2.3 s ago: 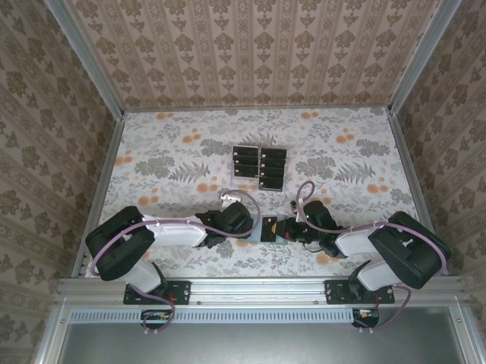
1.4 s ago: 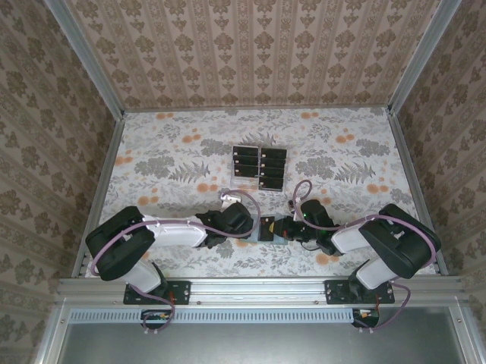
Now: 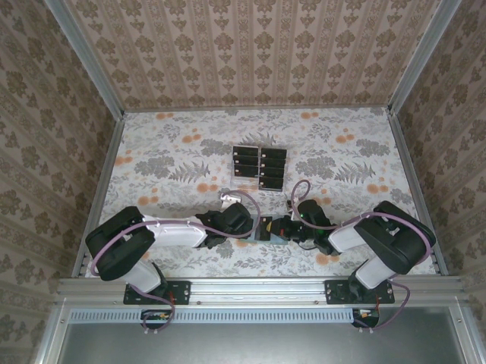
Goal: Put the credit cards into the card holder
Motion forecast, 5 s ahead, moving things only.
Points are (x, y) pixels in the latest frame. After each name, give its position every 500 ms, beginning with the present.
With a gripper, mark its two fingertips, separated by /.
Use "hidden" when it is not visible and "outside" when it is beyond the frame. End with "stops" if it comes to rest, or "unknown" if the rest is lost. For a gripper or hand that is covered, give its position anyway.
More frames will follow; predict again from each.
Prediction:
robot's right gripper: (268, 228)/(268, 228) (271, 230)/(271, 230) (272, 231)/(272, 231) (272, 231)/(272, 231) (270, 230)/(270, 230) (273, 230)/(273, 230) (273, 230)/(273, 230) (271, 228)/(271, 228) (270, 229)/(270, 229) (268, 228)/(268, 228) (275, 228)/(284, 231)

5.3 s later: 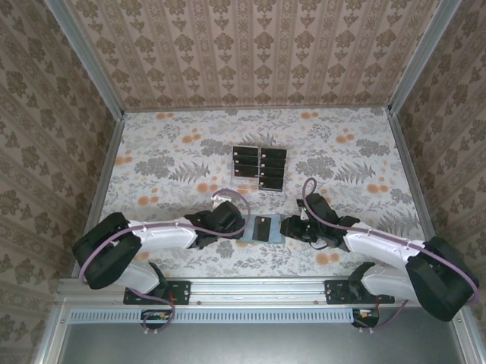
black credit card: (261, 229) (260, 228) (258, 228) (255, 228) (250, 227) (248, 227) (248, 227) (248, 227) (244, 228) stops
blue-green card holder: (261, 228) (260, 228) (259, 228) (258, 228) (257, 228) (257, 228) (257, 228) (257, 228) (254, 228) stops
robot's left gripper: (212, 219)/(238, 223) (206, 220)/(232, 223) (205, 222)/(231, 226) (205, 222)/(231, 225) (205, 222)/(231, 225) (205, 221)/(231, 225) (201, 220)/(227, 223) (200, 222)/(226, 225) (200, 222)/(226, 225) (200, 222)/(226, 224) (195, 219)/(221, 220)
robot's right gripper: (281, 229)/(287, 231) (273, 224)/(278, 225) (267, 226)/(273, 227) (261, 225)/(264, 226) (256, 225)/(258, 226) (250, 224)/(255, 225) (251, 215)/(257, 215) (253, 222)/(258, 223) (249, 225)/(253, 226) (246, 227)/(248, 227) (242, 219)/(252, 220)

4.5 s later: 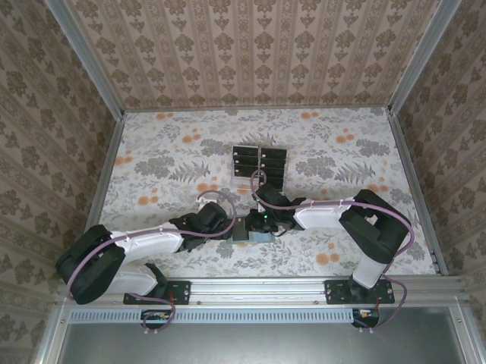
black credit card: (241, 229) (240, 229) (240, 229) (239, 228) (240, 227) (241, 226) (241, 225) (239, 221) stops
robot's left gripper: (200, 222)/(226, 224) (195, 219)/(221, 220) (200, 216)/(227, 219) (205, 220)/(231, 226) (208, 219)/(233, 224) (209, 219)/(234, 223) (207, 220)/(233, 224) (203, 223)/(229, 227) (201, 225)/(226, 227) (190, 224)/(217, 224) (188, 224)/(214, 224)
robot's right gripper: (246, 227)/(248, 227) (242, 219)/(252, 219) (252, 222)/(262, 222) (253, 227)/(263, 227) (255, 229)/(265, 230) (253, 230)/(259, 230) (258, 228)/(258, 228) (254, 222)/(254, 222) (240, 220)/(246, 221) (228, 220)/(239, 220) (226, 209)/(238, 210)

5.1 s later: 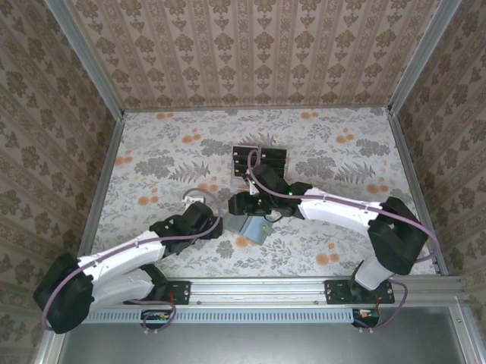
robot's left gripper: (189, 221)/(216, 221) (201, 210)/(227, 213) (201, 218)/(226, 222) (203, 225)/(229, 227) (191, 211)/(218, 209) (190, 208)/(216, 206) (191, 209)/(217, 207) stops
robot's right gripper: (230, 209)/(242, 209) (244, 235)/(253, 235) (253, 233)/(261, 232) (260, 231)/(268, 230) (263, 172)/(275, 170) (262, 181)/(272, 173) (266, 186)/(274, 178) (268, 182)/(275, 173) (267, 183)/(273, 175) (269, 180)/(272, 176) (267, 179)/(267, 179)

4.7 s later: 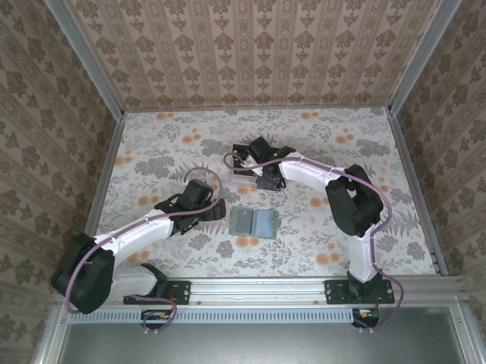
black credit card: (269, 184) (266, 183) (264, 182) (264, 179) (262, 178) (258, 191) (263, 209) (267, 209) (263, 212) (261, 214) (259, 216)
robot's left gripper: (193, 209)/(219, 206) (194, 208)/(220, 206) (196, 207)/(222, 206) (196, 207)/(222, 206) (197, 207)/(222, 206) (198, 207)/(223, 207) (204, 209)/(230, 212) (209, 210)/(235, 217) (208, 211)/(233, 218) (206, 214)/(231, 220) (205, 214)/(231, 220)
robot's right gripper: (269, 180)/(270, 177) (266, 179)/(266, 179) (263, 180)/(263, 180) (263, 178)/(263, 178) (263, 174)/(263, 174) (260, 189)/(260, 189) (268, 209)/(268, 209) (272, 210)/(272, 210) (268, 213)/(268, 213) (266, 214)/(266, 214) (265, 216)/(265, 216)

